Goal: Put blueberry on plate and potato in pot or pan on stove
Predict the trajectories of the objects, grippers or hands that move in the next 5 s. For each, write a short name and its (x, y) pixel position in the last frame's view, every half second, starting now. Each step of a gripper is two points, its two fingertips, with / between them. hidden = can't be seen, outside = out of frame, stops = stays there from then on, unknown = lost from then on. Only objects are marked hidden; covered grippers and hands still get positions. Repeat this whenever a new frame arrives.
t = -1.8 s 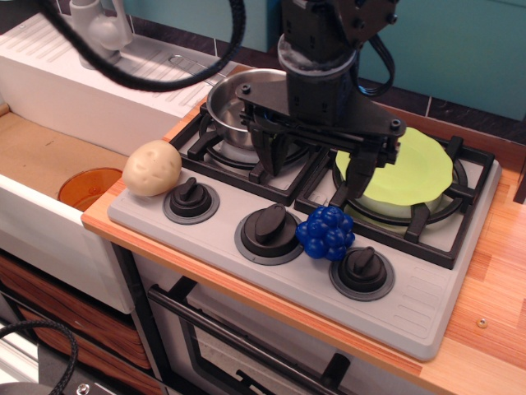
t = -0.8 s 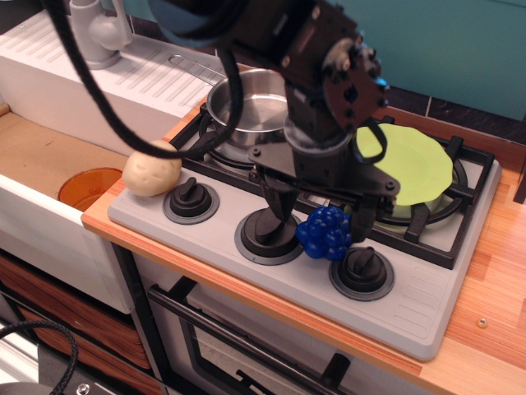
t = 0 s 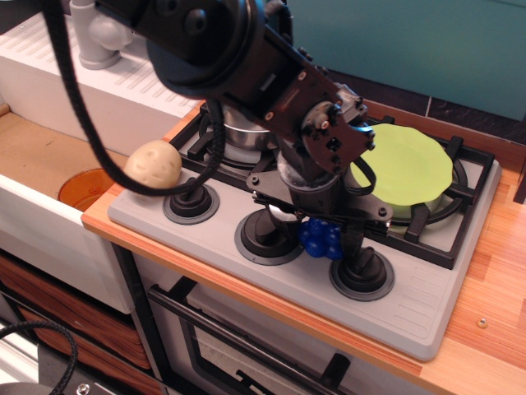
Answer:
blue toy blueberry cluster: (323, 232) (322, 230) (328, 213) (352, 173) (392, 142) (407, 129) (401, 140) stops
black robot gripper: (290, 239)/(349, 256) (290, 235)/(350, 253) (294, 216)/(357, 235) (315, 178)/(381, 195) (357, 147)/(421, 160) (371, 132)/(432, 145) (351, 132)/(423, 149) (297, 86)/(369, 104) (281, 73)/(353, 95) (240, 44)/(304, 73) (175, 18)/(231, 48)

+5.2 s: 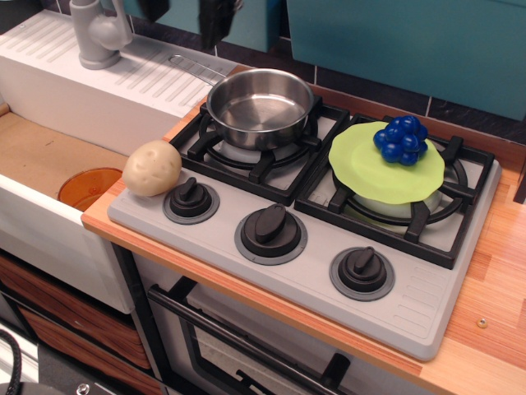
beige toy potato: (152, 168) (152, 168) (152, 168) (152, 168) (152, 168) (152, 168) (152, 168) (151, 167) (145, 163) (149, 141) (159, 107)
black robot gripper: (153, 21)/(208, 49) (132, 99)/(191, 123) (125, 117)/(184, 141) (123, 111)/(180, 136) (122, 98)/(175, 124) (121, 98)/(172, 124) (119, 145)/(171, 170) (118, 162)/(171, 186) (116, 164)/(169, 188) (121, 145)/(175, 168) (130, 112)/(187, 135)

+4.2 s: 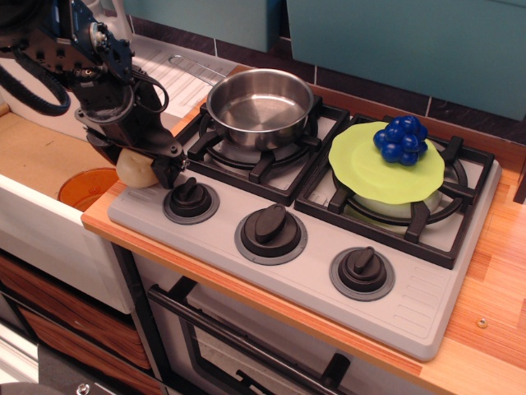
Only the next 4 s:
beige toy potato: (143, 161) (153, 127) (163, 93) (173, 59) (217, 64) (250, 81) (264, 91) (257, 99) (253, 105)
black robot gripper: (116, 165)/(168, 188) (125, 132)/(179, 155) (134, 99)/(191, 121) (143, 67)/(203, 87) (186, 72)/(247, 89) (212, 84)/(273, 102) (220, 91)/(285, 110) (252, 98)/(322, 116) (270, 103)/(344, 120)

